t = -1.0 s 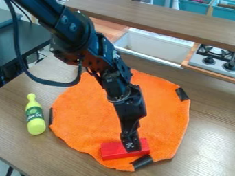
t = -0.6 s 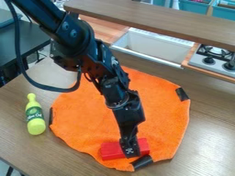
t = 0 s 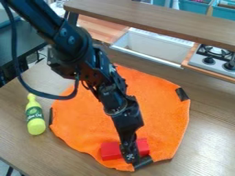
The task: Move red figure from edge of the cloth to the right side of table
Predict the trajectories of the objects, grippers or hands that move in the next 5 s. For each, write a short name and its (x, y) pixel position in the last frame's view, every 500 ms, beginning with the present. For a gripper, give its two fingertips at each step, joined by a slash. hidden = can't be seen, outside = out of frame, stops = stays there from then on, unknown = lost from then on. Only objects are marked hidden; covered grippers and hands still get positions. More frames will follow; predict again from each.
red rectangular block: (125, 149) (125, 150) (126, 153) (126, 156) (126, 157) (127, 156) (127, 155) (129, 153) (150, 140) (175, 137) (202, 149)
orange cloth: (121, 115) (121, 116) (122, 118) (122, 120) stops
black robot gripper: (134, 163)/(129, 148) (133, 158)/(129, 147) (132, 152)/(131, 146) (133, 154)/(130, 146) (137, 163)/(132, 150) (136, 162)/(132, 150) (136, 161)/(133, 149) (138, 159)/(134, 147) (162, 143)/(157, 132) (187, 135)/(180, 127) (215, 147)/(206, 138)

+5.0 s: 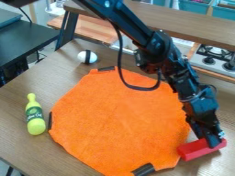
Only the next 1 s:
red rectangular block: (202, 149) (209, 149) (215, 150)
black robot gripper: (215, 147)/(206, 138) (223, 150)/(209, 139) (231, 152)/(211, 140)

